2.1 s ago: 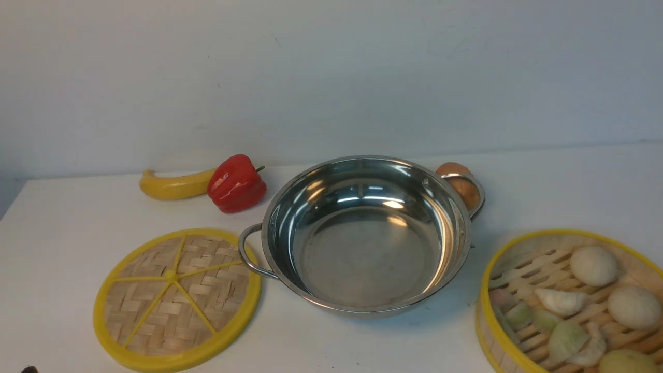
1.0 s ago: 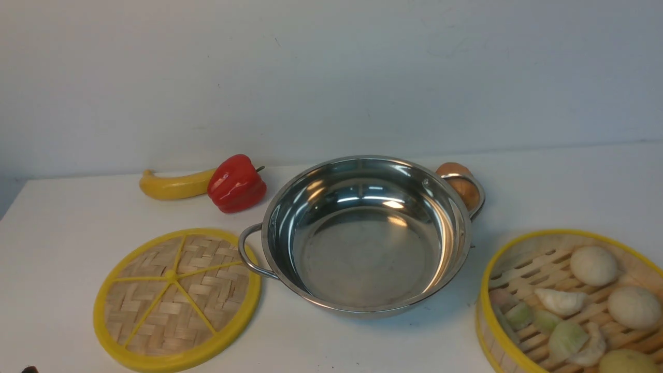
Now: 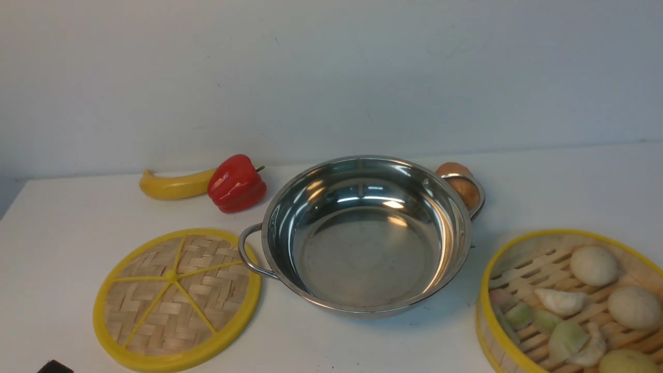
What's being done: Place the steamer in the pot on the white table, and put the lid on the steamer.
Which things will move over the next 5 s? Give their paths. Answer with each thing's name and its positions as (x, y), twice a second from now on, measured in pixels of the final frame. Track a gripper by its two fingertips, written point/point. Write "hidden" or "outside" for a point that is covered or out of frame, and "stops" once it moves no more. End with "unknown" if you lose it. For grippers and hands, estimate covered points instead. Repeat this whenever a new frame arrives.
robot's left gripper: (34, 371)/(45, 357) outside outside (53, 307)/(80, 299) (103, 323)/(128, 320) (115, 326)/(139, 323) (116, 325)/(140, 322) stops

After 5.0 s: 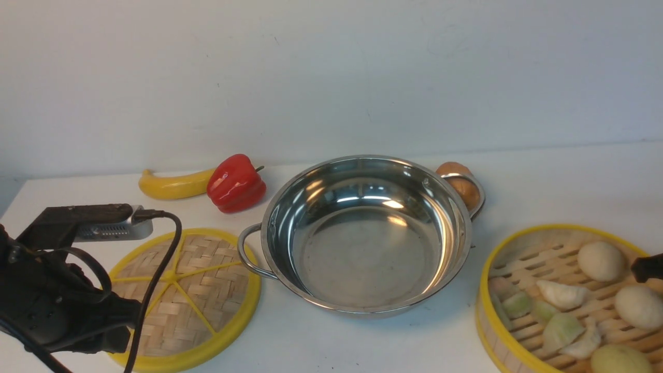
bamboo steamer with buns and dumplings: (585, 313) (594, 291) (574, 268) (555, 246) (452, 161) (357, 174) (361, 202) (366, 218) (368, 231) (364, 235) (363, 236)
robot's right gripper: outside outside outside (645, 238)/(651, 238) (535, 156)/(540, 156) (435, 166)/(439, 166) (428, 189)/(432, 189) (434, 204)/(438, 204) (435, 214)/(439, 214) (431, 219)/(437, 218) (422, 216)/(438, 215)

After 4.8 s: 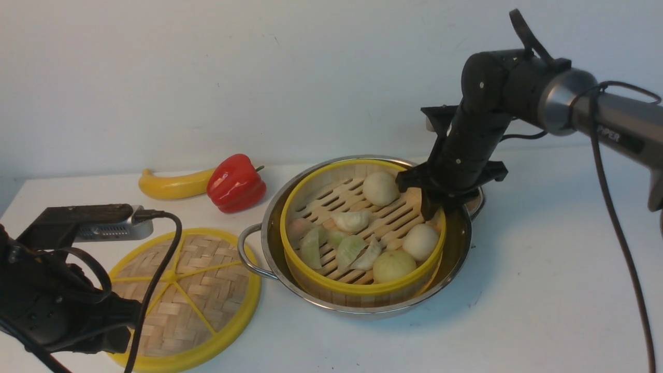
robot's left gripper: (116, 320)/(140, 318) (116, 321)/(140, 318) (117, 315)/(140, 312) (117, 297)/(141, 294) (120, 280)/(143, 277) (120, 280)/(143, 277) (124, 260)/(146, 257) (134, 221)/(155, 219) (148, 238)/(168, 236) (173, 257)/(192, 255) (188, 250)/(207, 249)
robot's right gripper: (424, 219)/(437, 217) (421, 198)/(438, 196) (467, 99)/(484, 95) outside outside outside outside outside outside outside outside

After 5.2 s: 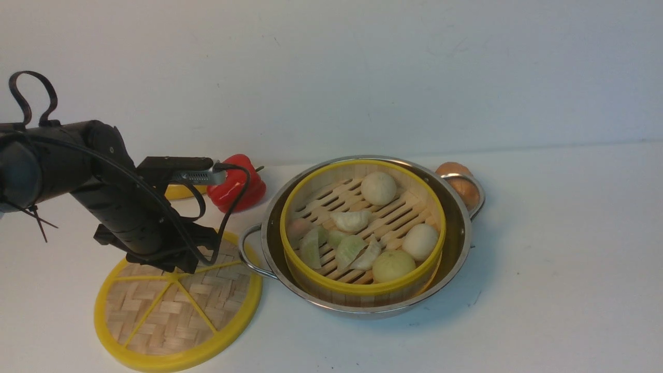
woven lid with yellow rim: (178, 297) (178, 297) (178, 297) (178, 297) (178, 297) (178, 297) (178, 297) (160, 292) (185, 252) (262, 186) (311, 195)
robot's left gripper: (187, 250)/(206, 249) (185, 250)/(204, 249) (170, 240)/(190, 240) (176, 252)/(195, 252) (177, 256)/(196, 255) (178, 259)/(197, 258) (183, 261)/(195, 261) (179, 262)/(189, 262) (151, 197)/(162, 198) (263, 136)/(275, 139) (351, 164)/(361, 168)

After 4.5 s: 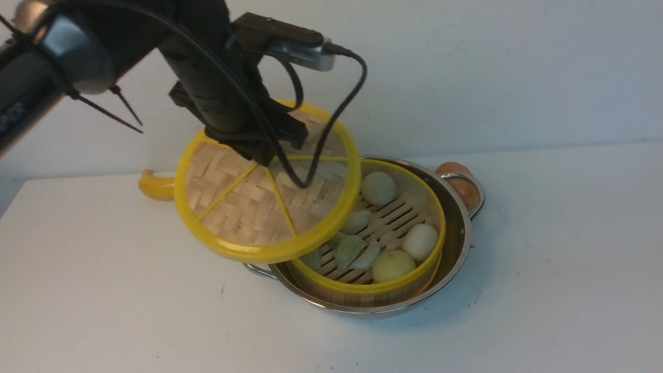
woven lid with yellow rim: (267, 181) (315, 196) (348, 213) (357, 224) (364, 221) stops
robot's left gripper: (271, 139)/(283, 141) (351, 165)/(362, 169) (361, 170)/(372, 173) (372, 188)/(382, 193) (379, 181)/(389, 185) stops

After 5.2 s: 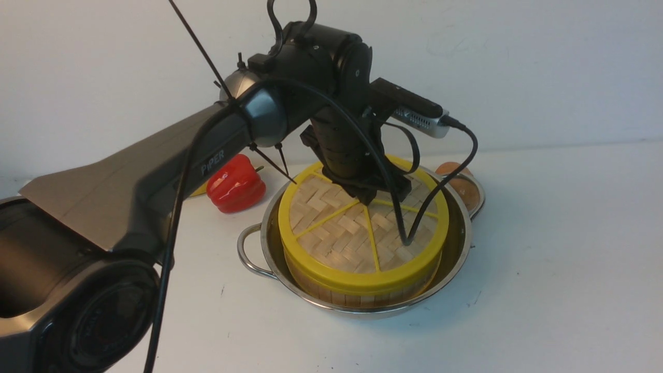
robot's left gripper: (380, 181)/(389, 186) (376, 181)/(392, 189) (375, 172)/(397, 183) (384, 65)/(404, 72) outside (36, 149)/(36, 149) outside outside outside outside outside

